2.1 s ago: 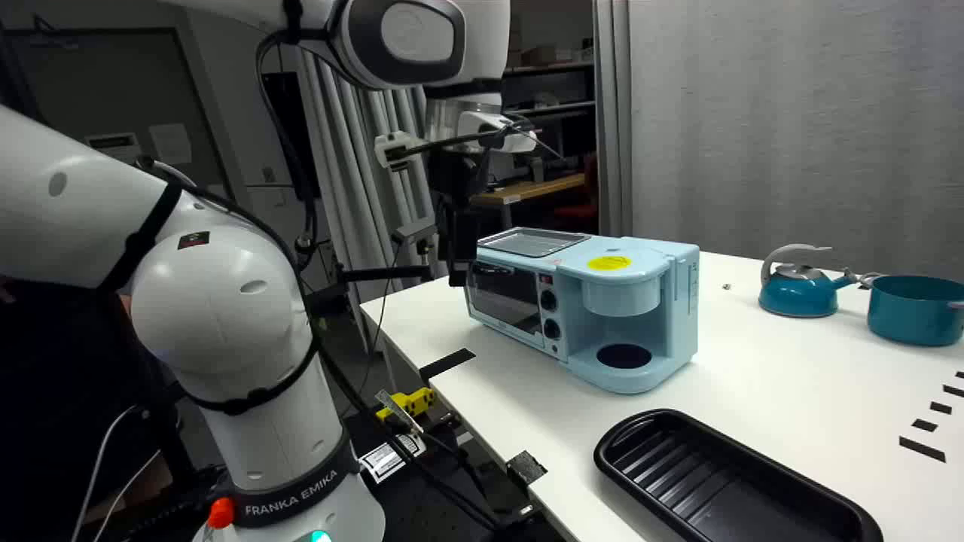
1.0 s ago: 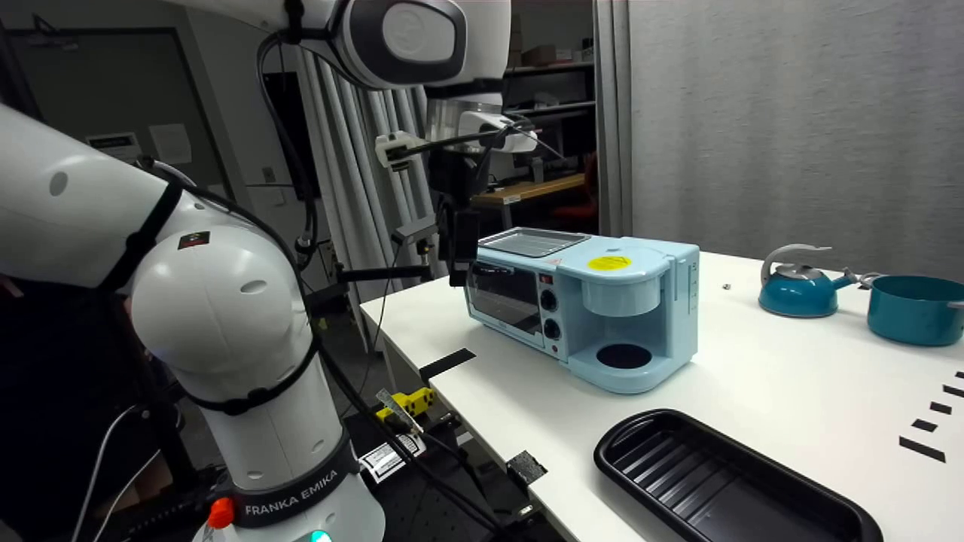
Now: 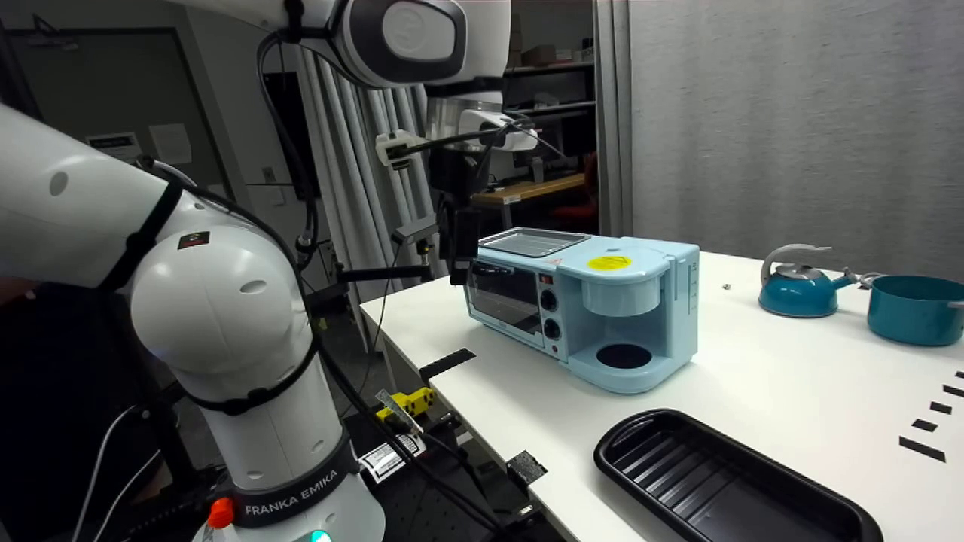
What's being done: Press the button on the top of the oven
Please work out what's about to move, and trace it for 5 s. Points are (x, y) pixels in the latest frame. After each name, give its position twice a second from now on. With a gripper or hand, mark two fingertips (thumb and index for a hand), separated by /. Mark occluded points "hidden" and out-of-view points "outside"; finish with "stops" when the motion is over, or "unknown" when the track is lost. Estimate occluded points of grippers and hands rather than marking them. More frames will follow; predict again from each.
gripper: (458, 283)/(447, 260) (489, 254)/(472, 237) (526, 228)/(504, 218) (527, 227)/(505, 217) (533, 224)/(509, 217) (564, 203)/(531, 204) (593, 189)/(550, 193) (604, 193)/(560, 195) (611, 195)/(566, 196) (625, 198)/(582, 199) (631, 203)/(588, 203)

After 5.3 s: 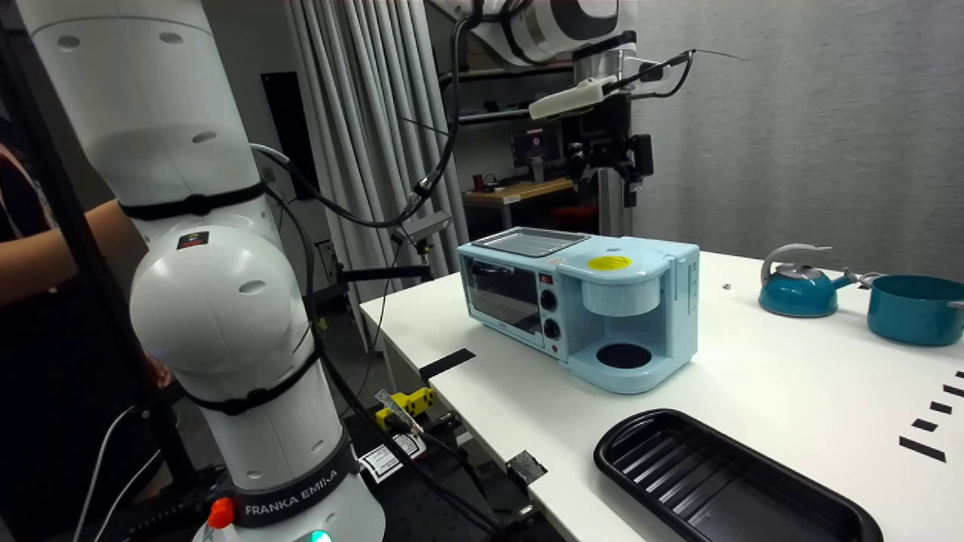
human hand: (169, 370)/(163, 387) (167, 369)/(162, 384) (164, 367)/(161, 382) (163, 366)/(160, 379) outside outside outside outside (128, 384)/(122, 397) (129, 405)/(116, 424) (132, 393)/(124, 413)
gripper: (629, 207)/(586, 206) (620, 215)/(591, 214) (607, 216)/(603, 216) (602, 218)/(601, 218) (619, 223)/(619, 223) (632, 246)/(631, 246) (623, 244)/(622, 244) (618, 246)/(618, 246) stops

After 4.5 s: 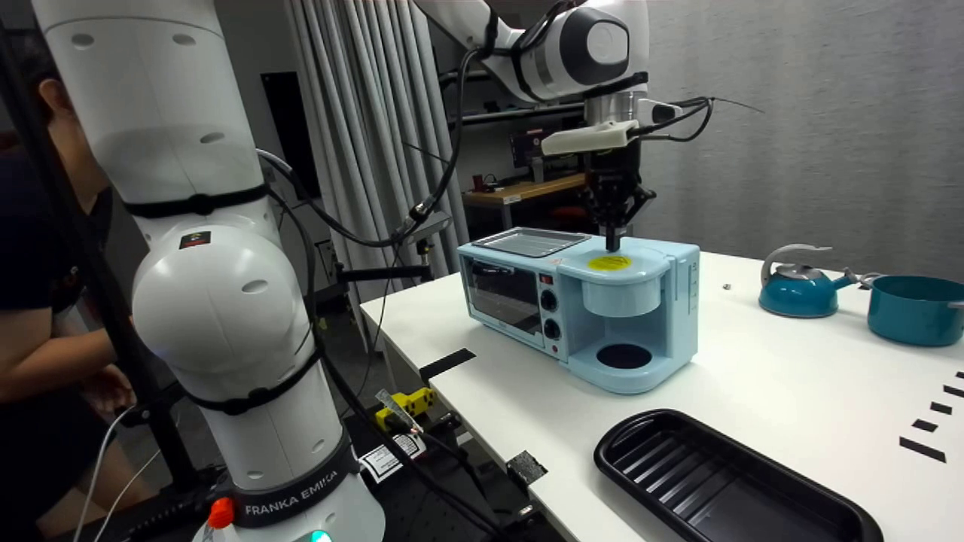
human hand: (130, 406)/(116, 426) (132, 392)/(124, 412) (151, 382)/(142, 400) (170, 373)/(160, 389) stops
gripper: (614, 249)/(613, 249) (615, 250)/(614, 250) (611, 250)/(610, 250) (577, 246)/(577, 246) (568, 210)/(568, 210) (586, 189)/(586, 189) (592, 188)/(591, 188) (601, 185)/(581, 190) (609, 176)/(569, 185) stops

